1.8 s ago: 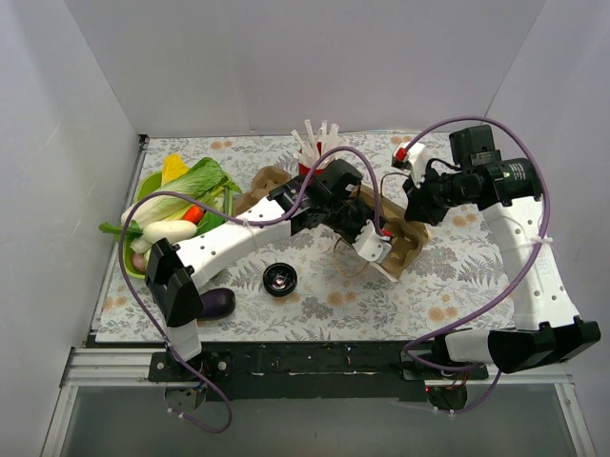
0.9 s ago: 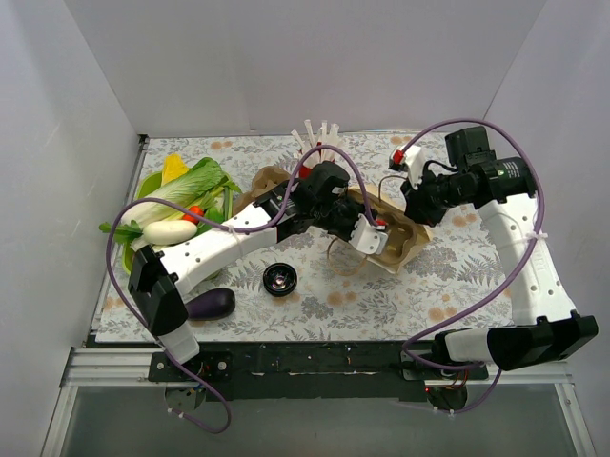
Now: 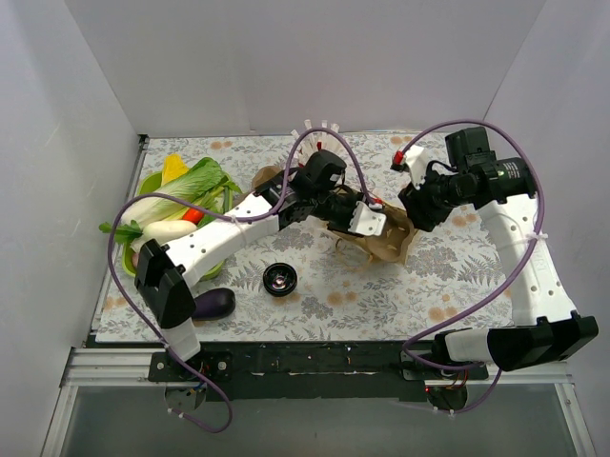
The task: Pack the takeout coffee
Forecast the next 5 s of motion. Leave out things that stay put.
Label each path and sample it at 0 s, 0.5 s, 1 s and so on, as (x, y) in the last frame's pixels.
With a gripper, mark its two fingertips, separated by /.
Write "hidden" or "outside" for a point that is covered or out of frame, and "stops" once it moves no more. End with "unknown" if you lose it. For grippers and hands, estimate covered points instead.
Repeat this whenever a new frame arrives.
brown paper bag: (377, 226) (372, 216) (369, 204) (371, 192) (374, 187) (376, 185) (376, 184) (374, 182) (373, 186) (366, 198) (354, 221)
cardboard cup carrier: (377, 232) (373, 224) (370, 216) (370, 210) hidden hidden hidden hidden hidden hidden hidden
robot's left gripper: (369, 216)/(366, 227) (365, 209)/(363, 220) (369, 205)/(367, 215) (367, 198)/(365, 208) (366, 192)/(365, 202) (367, 190)/(366, 201) (367, 191)/(366, 201) (366, 190)/(365, 201) (362, 191)/(362, 201) (359, 191)/(358, 201) (354, 216)/(352, 226)
robot's right gripper: (408, 225)/(418, 210) (414, 232)/(423, 219) (409, 226)/(416, 214) (414, 209)/(420, 199) (418, 221)/(422, 213) (408, 262)/(408, 244) (381, 271)/(376, 253) (364, 256)/(360, 242) (357, 226)/(357, 226) (354, 223)/(354, 223) (356, 232)/(356, 232)

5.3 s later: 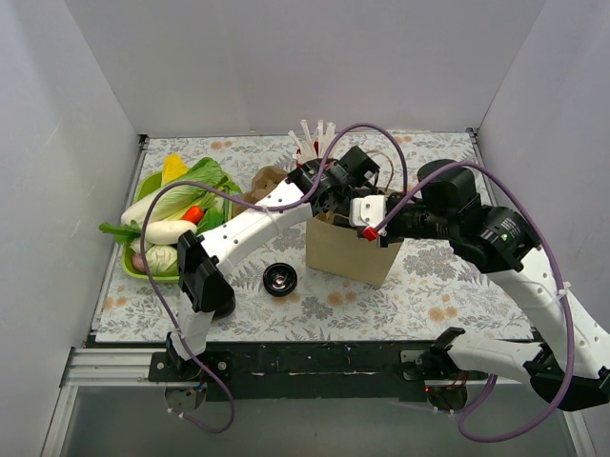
brown paper bag: (353, 239) (352, 241) (355, 243) (354, 245) (353, 247) (354, 248) stops
cardboard cup carrier: hidden hidden (358, 237) (358, 239) (357, 241) (357, 243) (357, 245) (356, 249) (356, 249) hidden hidden
robot's left gripper: (357, 214)/(356, 224) (355, 218)/(353, 228) (355, 228)/(352, 238) (352, 233)/(348, 243) (352, 233)/(348, 243) (353, 232)/(349, 242) (352, 237)/(347, 246) (350, 245)/(345, 253) (348, 249)/(342, 257) (353, 240)/(343, 256) (360, 230)/(349, 252)
robot's right gripper: (353, 219)/(353, 219) (354, 244)/(355, 203) (383, 167)/(417, 125) (396, 155)/(432, 122) (371, 178)/(391, 140) (370, 200)/(382, 158) (380, 154)/(406, 110) (383, 156)/(408, 123) (378, 170)/(395, 134) (386, 165)/(407, 131) (389, 164)/(410, 133)

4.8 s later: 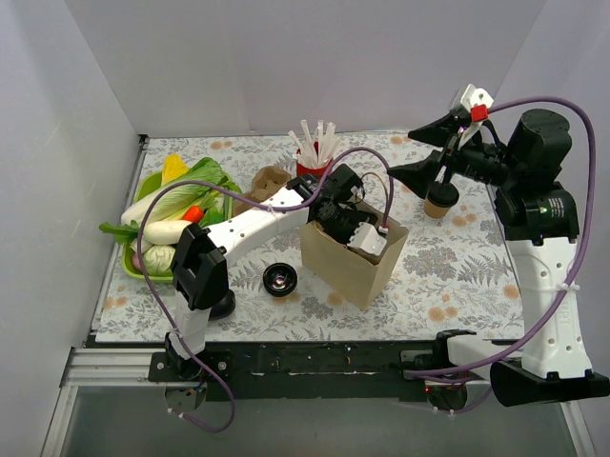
brown paper bag: (353, 254) (357, 249) (360, 245) (360, 239) (360, 238) (360, 238) (361, 234) (350, 256) (353, 258) (364, 236) (367, 231)
cardboard cup carrier: hidden hidden hidden hidden hidden hidden (364, 246) (359, 249) (359, 259) hidden hidden
robot's left gripper: (356, 235)/(345, 255) (372, 213)/(365, 241) (375, 200)/(378, 230) (360, 160)/(376, 190) (325, 104)/(352, 131) (304, 119)/(333, 143) (294, 124)/(323, 148) (291, 135)/(320, 158) (288, 141)/(316, 164) (300, 149)/(324, 176) (328, 177)/(331, 212)
robot's right gripper: (388, 165)/(409, 133) (391, 168)/(412, 138) (397, 165)/(419, 135) (398, 132)/(418, 102) (393, 184)/(409, 157) (384, 209)/(393, 190) (381, 195)/(381, 195) (372, 235)/(372, 235) (372, 237)/(372, 237) (378, 215)/(385, 197) (379, 185)/(395, 161)

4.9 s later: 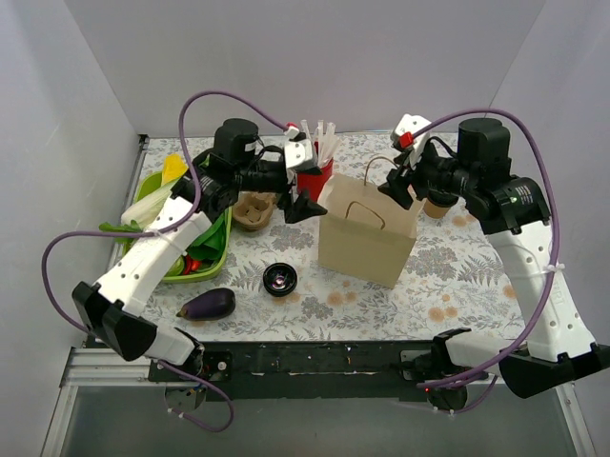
brown paper bag: (367, 231) (367, 231) (368, 231) (365, 226) (369, 208) (350, 208) (341, 208) stops
robot's left gripper: (322, 174)/(328, 210) (346, 198)/(343, 222) (350, 212)/(350, 214) (352, 198)/(352, 199) (352, 168)/(352, 169) (330, 179)/(334, 216) (302, 120)/(328, 152) (296, 133)/(323, 161) (295, 136)/(321, 164) stops
robot's right gripper: (379, 186)/(394, 160) (384, 199)/(398, 177) (382, 196)/(396, 178) (381, 171)/(398, 152) (386, 110)/(408, 86) (391, 120)/(414, 99) (429, 152)/(452, 138) (437, 191)/(463, 179) (434, 196)/(459, 186) (433, 195)/(458, 185) (434, 196)/(454, 188)

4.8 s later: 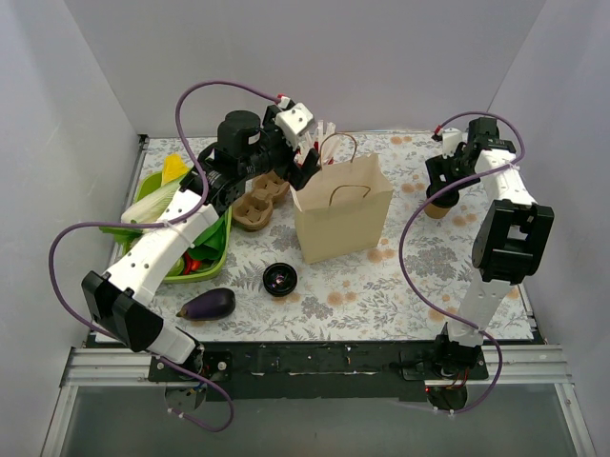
brown paper bag: (341, 208) (341, 208) (341, 208) (341, 208) (341, 209) (343, 216) (347, 228) (349, 236) stops
brown coffee cup with black lid: (440, 199) (439, 185) (412, 145) (378, 139) (359, 165) (355, 197) hidden hidden hidden hidden hidden
robot's left gripper: (295, 138)/(320, 166) (282, 129)/(311, 155) (269, 127)/(300, 146) (264, 127)/(297, 143) (261, 127)/(295, 144) (263, 130)/(296, 147) (271, 139)/(301, 157) (272, 141)/(302, 159) (273, 149)/(302, 167) (273, 153)/(302, 169) (276, 159)/(304, 174)
robot's right gripper: (434, 196)/(455, 188) (433, 192)/(454, 184) (431, 130)/(453, 114) (371, 151)/(384, 125) (361, 176)/(370, 150) (357, 206)/(361, 180) (373, 247)/(372, 217) (378, 248)/(371, 220) (377, 249)/(364, 223) (374, 251)/(362, 226) (370, 240)/(362, 214)

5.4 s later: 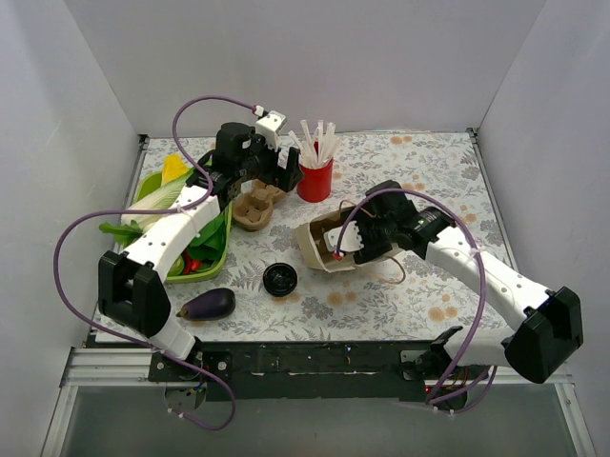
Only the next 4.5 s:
brown paper bag: (349, 238) (348, 236) (347, 234) (345, 230) (344, 228) (343, 224) (338, 219) (332, 220) (326, 225) (320, 230)
cardboard cup carrier: (345, 235) (345, 234) (345, 233) (344, 231) (343, 229) (341, 227) (338, 225) hidden hidden hidden
robot's left gripper: (276, 160)/(303, 175) (275, 161)/(302, 176) (275, 165)/(302, 179) (277, 171)/(303, 184) (276, 174)/(302, 186) (279, 185)/(303, 196) (285, 193)/(305, 204) (289, 200)/(308, 210) (269, 173)/(292, 184) (278, 171)/(299, 183)
robot's right gripper: (367, 240)/(359, 214) (366, 237)/(359, 211) (363, 235)/(355, 210) (360, 231)/(352, 206) (359, 230)/(351, 206) (355, 224)/(350, 199) (355, 220)/(352, 194) (346, 209)/(345, 181) (335, 212)/(333, 185) (327, 215)/(326, 186)

